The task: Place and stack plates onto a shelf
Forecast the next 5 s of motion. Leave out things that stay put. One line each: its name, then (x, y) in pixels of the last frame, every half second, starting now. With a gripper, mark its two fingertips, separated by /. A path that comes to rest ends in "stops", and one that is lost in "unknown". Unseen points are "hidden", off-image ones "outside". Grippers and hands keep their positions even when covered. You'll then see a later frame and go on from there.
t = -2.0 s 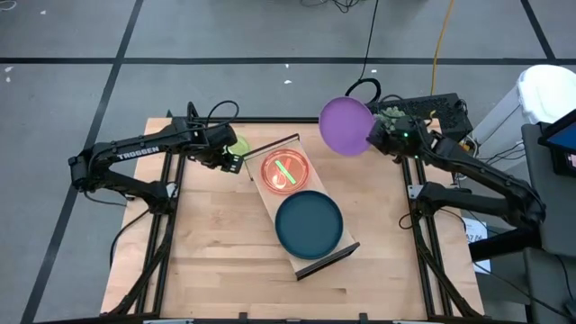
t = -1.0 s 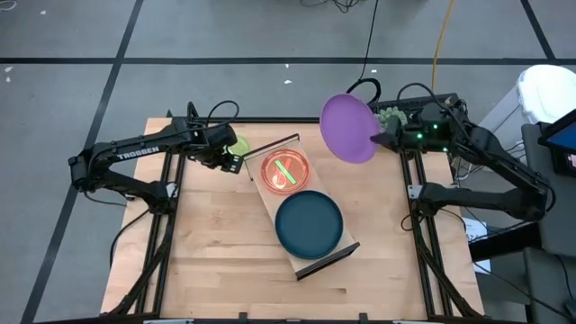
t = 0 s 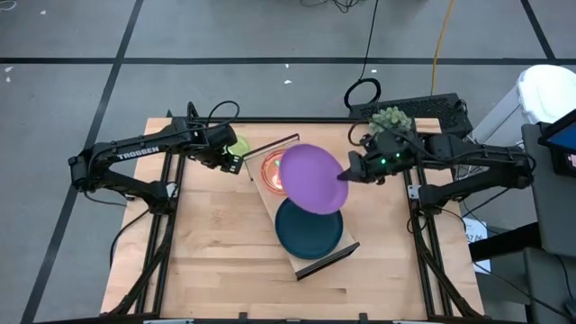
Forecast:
purple plate: (313, 179) (309, 207) (309, 215) (310, 223) stops
robot's left gripper: (222, 164)/(231, 167) (222, 163)/(230, 166) (222, 163)/(230, 165) (222, 163)/(230, 165) (221, 162)/(230, 165) (221, 163)/(230, 165) (222, 165)/(231, 167) (214, 152)/(223, 152) (206, 146)/(214, 145) (207, 143)/(215, 144) (209, 141)/(217, 142)
robot's right gripper: (338, 177)/(338, 177) (334, 197)/(334, 197) (331, 210)/(331, 210) (336, 209)/(336, 209) (337, 207)/(337, 207) (337, 207)/(338, 207) (337, 202)/(342, 200) (346, 181)/(350, 180) (346, 176)/(351, 175) (345, 171)/(350, 170) (344, 170)/(349, 169)

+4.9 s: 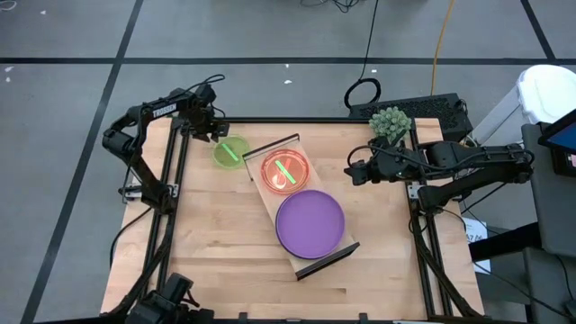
robot's left gripper: (209, 142)/(217, 142) (207, 148)/(215, 148) (208, 151)/(216, 151) (213, 160)/(222, 160) (207, 157)/(216, 156) (208, 166)/(216, 165) (210, 159)/(213, 158) (212, 157)/(216, 156) stops
robot's right gripper: (345, 171)/(349, 170) (341, 170)/(345, 169) (333, 170)/(337, 170) stops

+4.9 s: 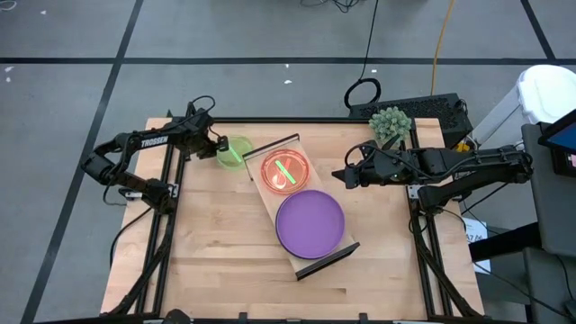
translucent green plate: (235, 153) (235, 143) (236, 131) (231, 111) (236, 102) (236, 112) (252, 131) (271, 145) (284, 156) (287, 163) (285, 167)
robot's left gripper: (215, 156)/(216, 156) (215, 147)/(215, 147) (216, 137)/(216, 137) (215, 122)/(215, 122) (220, 115)/(220, 115) (220, 124)/(220, 124) (228, 139)/(228, 139) (248, 155)/(248, 155) (265, 164)/(265, 164) (267, 168)/(267, 168) (261, 170)/(261, 170)
robot's right gripper: (333, 174)/(337, 173) (333, 174)/(337, 173) (333, 174)/(337, 173) (333, 174)/(336, 172) (334, 177)/(334, 176) (335, 175)/(335, 175) (335, 175)/(335, 175) (335, 174)/(335, 174) (341, 172)/(341, 172) (348, 172)/(348, 172) (348, 171)/(348, 171)

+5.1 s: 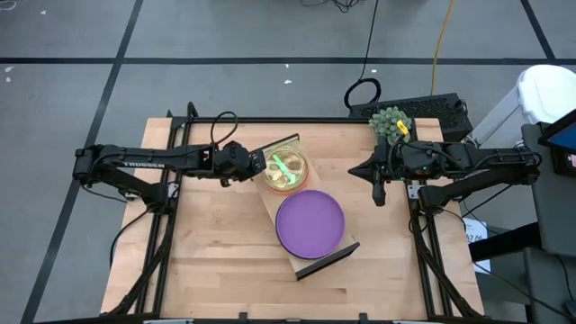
robot's left gripper: (261, 170)/(261, 170) (259, 171)/(263, 169) (257, 159)/(260, 158) (248, 149)/(249, 152) (250, 161)/(250, 161) (257, 180)/(257, 180) (250, 188)/(250, 188) (241, 187)/(241, 188) (235, 189)/(235, 189) stops
robot's right gripper: (348, 171)/(348, 171) (348, 171)/(348, 171) (350, 170)/(350, 170) (354, 171)/(354, 171) (355, 173)/(355, 173) (349, 184)/(349, 184) (350, 190)/(350, 190) (352, 193)/(352, 193) (353, 197)/(353, 197) (360, 194)/(360, 194) (362, 195)/(362, 195)

